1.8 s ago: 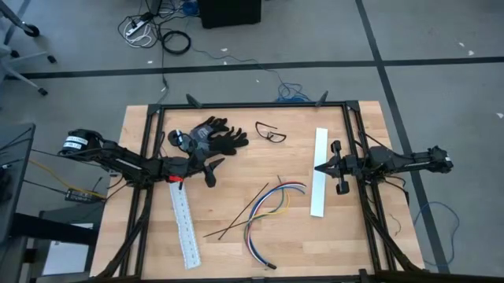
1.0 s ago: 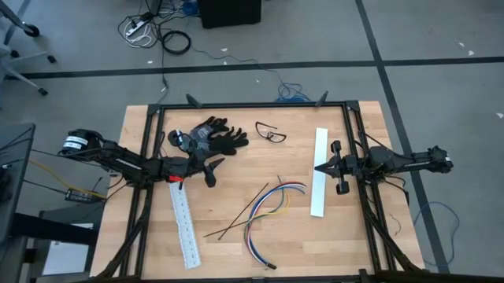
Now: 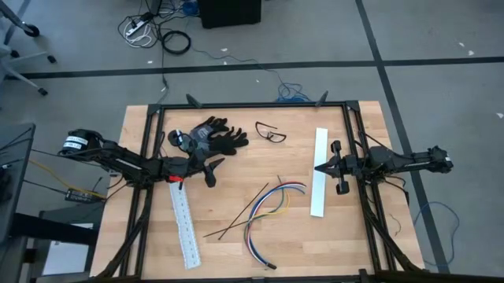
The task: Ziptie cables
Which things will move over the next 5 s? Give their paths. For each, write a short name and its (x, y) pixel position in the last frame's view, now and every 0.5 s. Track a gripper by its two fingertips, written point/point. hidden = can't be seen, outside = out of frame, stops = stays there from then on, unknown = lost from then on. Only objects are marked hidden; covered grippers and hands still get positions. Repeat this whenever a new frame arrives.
robot's left gripper: (222, 152)/(225, 158) (222, 151)/(225, 157) (222, 148)/(226, 154) (224, 149)/(226, 154) (219, 141)/(223, 145) (220, 141)/(223, 146) (220, 141)/(223, 146) (215, 140)/(219, 146) (204, 135)/(208, 141) (197, 124)/(201, 131) (206, 140)/(210, 147)
robot's right gripper: (315, 168)/(315, 168) (315, 168)/(315, 168) (317, 164)/(317, 163) (321, 154)/(321, 153) (326, 154)/(326, 154) (325, 160)/(325, 159) (316, 155)/(316, 155) (299, 146)/(299, 146) (286, 127)/(286, 127) (279, 115)/(279, 114) (277, 140)/(277, 138)

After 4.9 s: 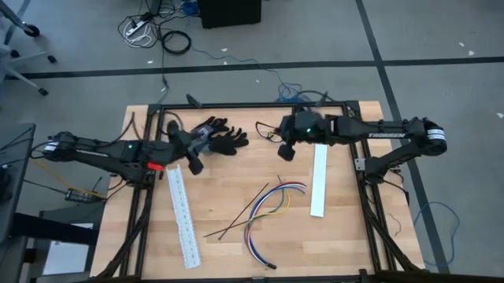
robot's left gripper: (206, 136)/(210, 143) (200, 150)/(203, 156) (201, 149)/(204, 154) (202, 153)/(207, 160) (214, 175)/(216, 185) (216, 178)/(217, 185) (215, 179)/(215, 187) (212, 192)/(211, 200) stops
robot's right gripper: (274, 133)/(274, 132) (296, 147)/(296, 146) (294, 147)/(295, 145) (285, 154)/(286, 152) (264, 183)/(264, 181) (247, 198)/(246, 197) (235, 216)/(232, 208) (227, 229)/(225, 223) (227, 232)/(224, 226) (232, 224)/(229, 219) (236, 223)/(234, 218)

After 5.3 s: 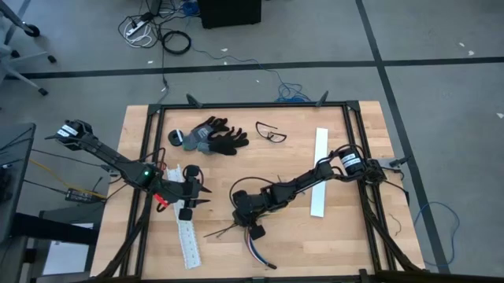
robot's left gripper: (211, 193)/(210, 201) (212, 193)/(210, 200) (212, 196)/(211, 204) (215, 221)/(213, 228) (217, 216)/(215, 223) (210, 197)/(209, 204) stops
robot's right gripper: (238, 222)/(237, 222) (234, 218)/(234, 218) (233, 215)/(233, 215) (232, 208)/(232, 206) (229, 226)/(228, 224) (224, 229)/(221, 219) (218, 242)/(214, 235) (220, 234)/(219, 230) (220, 233)/(220, 233) (222, 220)/(222, 220) (222, 221)/(221, 217)

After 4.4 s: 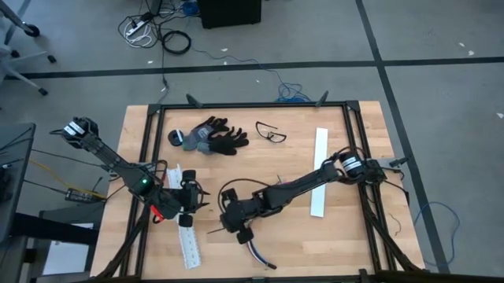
robot's right gripper: (221, 220)/(221, 220) (224, 219)/(223, 217) (217, 226)/(214, 217) (220, 223)/(218, 217) (219, 226)/(217, 221) (219, 216)/(219, 216) (223, 209)/(222, 207) (228, 211)/(226, 203) (226, 214)/(224, 207) stops

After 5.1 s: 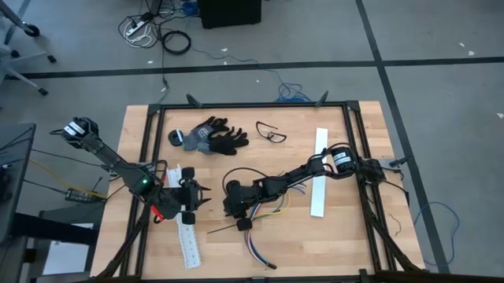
black zip tie: hidden hidden hidden hidden (220, 193) (230, 191) (234, 189) (233, 188) stops
robot's left gripper: (211, 191)/(211, 199) (211, 191)/(211, 199) (212, 190)/(212, 198) (216, 187)/(217, 196) (221, 187)/(222, 196) (228, 181)/(229, 190) (240, 183)/(239, 192) (243, 184)/(241, 193) (242, 186)/(240, 195) (242, 189)/(242, 190) (242, 190)/(242, 190)
robot's right gripper: (228, 214)/(227, 209) (228, 212)/(228, 211) (224, 207)/(224, 207) (228, 198)/(228, 198) (219, 193)/(219, 193) (234, 191)/(234, 191) (235, 188)/(235, 188) (234, 188)/(234, 188) (233, 184)/(233, 184) (233, 185)/(233, 185) (233, 182)/(234, 178)

